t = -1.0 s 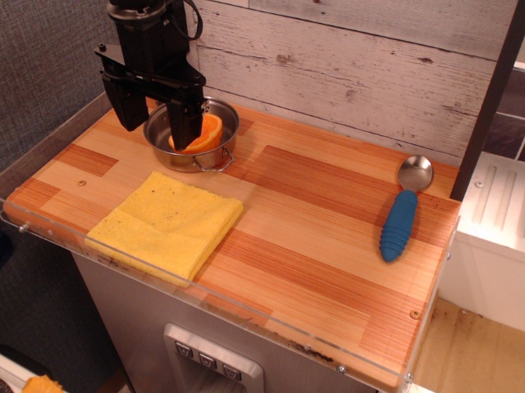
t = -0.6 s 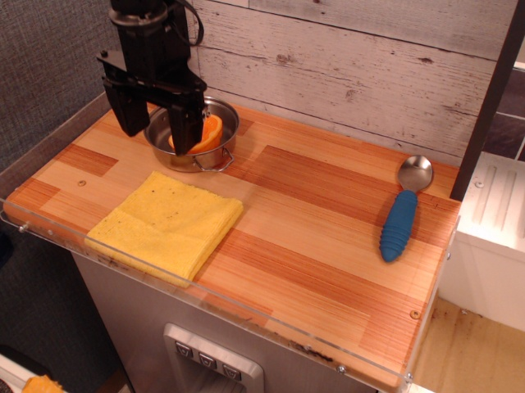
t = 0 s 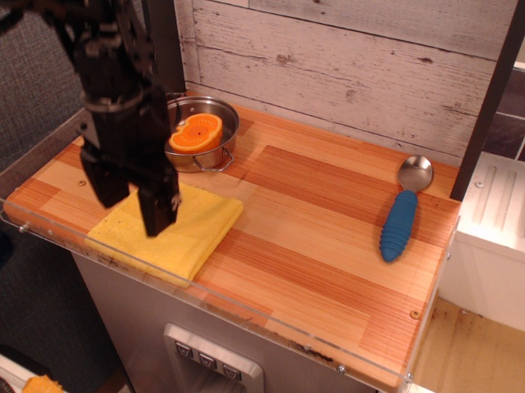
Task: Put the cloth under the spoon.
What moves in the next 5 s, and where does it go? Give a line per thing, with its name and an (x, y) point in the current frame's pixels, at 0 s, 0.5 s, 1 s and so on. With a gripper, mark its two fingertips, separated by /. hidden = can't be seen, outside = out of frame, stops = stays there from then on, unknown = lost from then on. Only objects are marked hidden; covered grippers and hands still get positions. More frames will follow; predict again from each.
yellow cloth: (166, 227) (166, 227) (166, 227) (166, 227) (167, 227) (201, 229) (278, 248) (311, 261) (304, 273) stops
black robot gripper: (112, 205)/(154, 234) (120, 213)/(164, 239) (125, 225)/(170, 248) (126, 237)/(172, 260) (127, 237)/(172, 260) (161, 238)/(209, 263) (236, 255)/(287, 284) (269, 264)/(322, 294) (265, 262)/(322, 289) (227, 210)/(287, 235) (150, 177)/(208, 201)

